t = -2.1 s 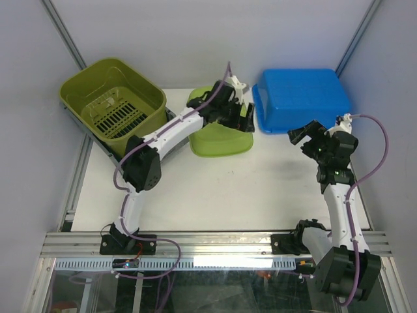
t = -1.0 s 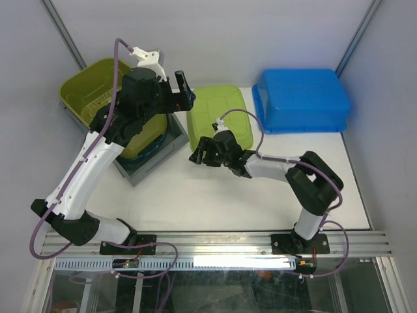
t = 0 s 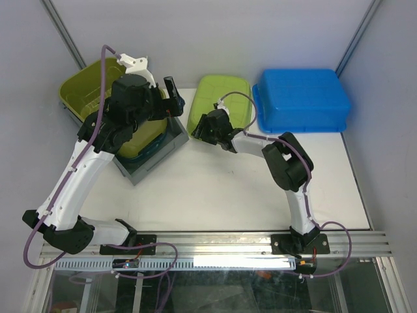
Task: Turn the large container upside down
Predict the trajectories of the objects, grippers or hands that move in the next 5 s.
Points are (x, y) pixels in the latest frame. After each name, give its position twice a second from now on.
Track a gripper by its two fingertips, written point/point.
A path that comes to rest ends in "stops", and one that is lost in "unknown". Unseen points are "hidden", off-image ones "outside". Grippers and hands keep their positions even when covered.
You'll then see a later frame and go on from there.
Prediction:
olive slotted basket: (113, 106) (113, 106) (113, 106) (113, 106) (113, 106) (115, 106) (123, 96) (145, 68) (227, 91) (266, 133) (273, 174)
robot's left gripper: (157, 105)/(183, 101) (159, 106)/(185, 102) (160, 107)/(186, 103) (141, 90)/(165, 82) (141, 95)/(159, 88) (148, 90)/(155, 87) (149, 84)/(150, 83) (160, 62)/(162, 62) (225, 93)/(226, 93) (246, 123)/(247, 122) (256, 151)/(256, 150)
robot's right gripper: (193, 133)/(203, 136) (209, 132)/(220, 136) (223, 131)/(234, 136) (240, 138)/(256, 142) (252, 145)/(269, 149) (251, 146)/(268, 151) (250, 149)/(267, 153) (254, 143)/(271, 148) (336, 118)/(357, 131) (377, 122)/(398, 142) (311, 114)/(338, 120)

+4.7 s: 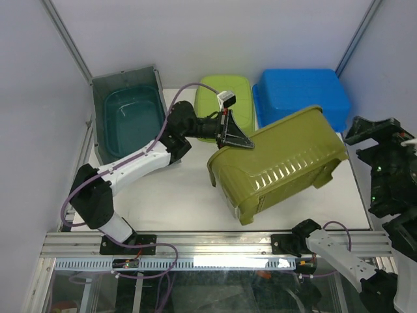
olive slotted basket: (275, 164) (271, 183) (269, 190) (268, 188) (268, 186) (269, 185) (268, 183) (267, 180) (264, 183) (262, 189) (259, 190)
robot's left gripper: (254, 144)/(254, 143) (253, 159)/(253, 158) (245, 157)/(244, 156) (241, 158)/(241, 156) (240, 156)/(240, 155) (241, 154)/(241, 153) (241, 151)/(242, 150) (242, 148)/(243, 146) (238, 150)/(239, 148) (230, 158)/(236, 154) (219, 142)/(235, 139)
robot's right gripper: (357, 116)/(381, 132) (284, 124)/(311, 125) (268, 138)/(292, 140) (282, 136)/(304, 142) (313, 142)/(334, 154) (271, 151)/(282, 157) (303, 142)/(324, 150) (299, 139)/(326, 144) (298, 140)/(327, 143) (289, 141)/(317, 144) (286, 144)/(313, 147)

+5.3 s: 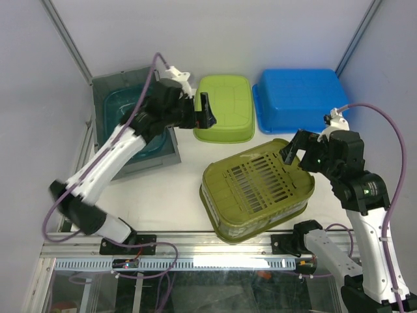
olive slotted basket: (257, 190) (257, 190) (257, 190) (257, 188) (259, 181) (269, 176) (277, 176) (286, 175) (304, 172) (310, 171) (322, 170)
robot's left gripper: (193, 121)/(216, 121) (187, 151)/(208, 155) (196, 160)/(215, 167) (200, 166)/(218, 172) (211, 175)/(227, 182) (230, 192)/(246, 201) (238, 169)/(254, 176) (256, 171)/(273, 176) (266, 171)/(281, 177) (277, 170)/(292, 175) (271, 169)/(284, 176)
robot's right gripper: (281, 150)/(305, 156) (295, 151)/(317, 167) (310, 176)/(322, 189) (311, 183)/(313, 184) (312, 158)/(313, 159) (300, 128)/(312, 135) (300, 148)/(320, 159) (298, 153)/(318, 165) (304, 151)/(324, 164) (319, 144)/(338, 159) (315, 141)/(336, 153)

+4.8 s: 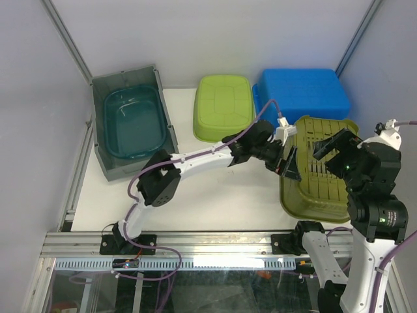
olive slotted basket: (322, 170) (323, 170) (324, 171) (331, 170) stops
translucent teal tub: (135, 122) (135, 122) (135, 122) (135, 122) (135, 122) (131, 122) (120, 112) (127, 91) (171, 96) (202, 125) (212, 149)
large grey bin: (134, 123) (134, 123) (134, 123) (134, 123) (134, 123) (131, 124) (124, 127) stops
robot's left gripper: (287, 172)/(300, 178) (206, 114)/(224, 117) (146, 127)/(167, 120) (144, 145)/(164, 139) (150, 145)/(172, 148) (148, 145)/(163, 147) (155, 123)/(156, 123) (145, 76)/(148, 77) (173, 88)/(175, 88) (184, 117)/(183, 117) (196, 152)/(195, 152)
robot's right gripper: (318, 143)/(338, 157) (283, 135)/(299, 144) (267, 151)/(289, 159) (270, 156)/(293, 164) (262, 151)/(283, 159) (262, 150)/(283, 157) (263, 150)/(283, 157) (263, 149)/(283, 157) (284, 131)/(306, 141) (310, 121)/(333, 134) (299, 124)/(321, 136)

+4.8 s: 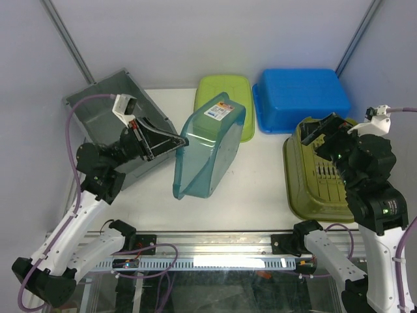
translucent teal tub: (210, 146) (216, 155) (223, 165) (229, 173) (232, 177) (232, 181) (231, 186) (239, 185) (250, 184) stops
robot's left gripper: (187, 138)/(186, 138) (207, 171)/(206, 171) (199, 184)/(198, 184) (205, 186)/(204, 186) (199, 203)/(209, 201) (192, 206)/(208, 205) (186, 199)/(204, 198) (203, 207)/(221, 209) (223, 184)/(242, 191) (144, 113)/(165, 104) (143, 109)/(160, 101)
robot's right gripper: (303, 123)/(325, 135) (291, 131)/(312, 142) (287, 141)/(306, 152) (282, 149)/(301, 160) (268, 161)/(286, 172) (266, 161)/(285, 172) (266, 160)/(284, 171) (267, 161)/(285, 172) (266, 166)/(284, 176) (261, 162)/(279, 172) (259, 165)/(276, 174)

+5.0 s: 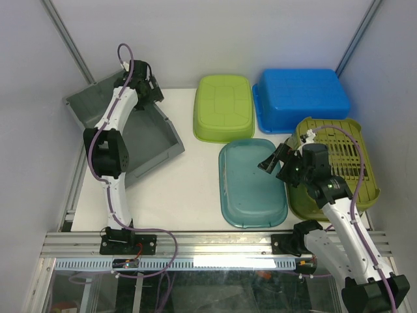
large grey bin: (124, 128) (119, 123) (149, 117) (168, 116) (169, 127) (152, 131) stops
robot's left gripper: (144, 108)/(159, 101) (151, 110)/(153, 110) (159, 94)/(160, 93) (157, 90)/(158, 89) (155, 107)/(153, 93) (128, 112)/(139, 96) (107, 124)/(129, 113) (115, 120)/(121, 118) (116, 119)/(120, 118) (118, 119)/(122, 118) (120, 119)/(123, 118)
robot's right gripper: (259, 165)/(276, 174) (258, 163)/(274, 173) (259, 162)/(275, 172) (259, 162)/(276, 172) (260, 163)/(276, 173) (260, 164)/(277, 174) (259, 164)/(276, 173) (257, 164)/(273, 173) (201, 193)/(210, 182) (161, 205)/(168, 187) (149, 194)/(153, 187)

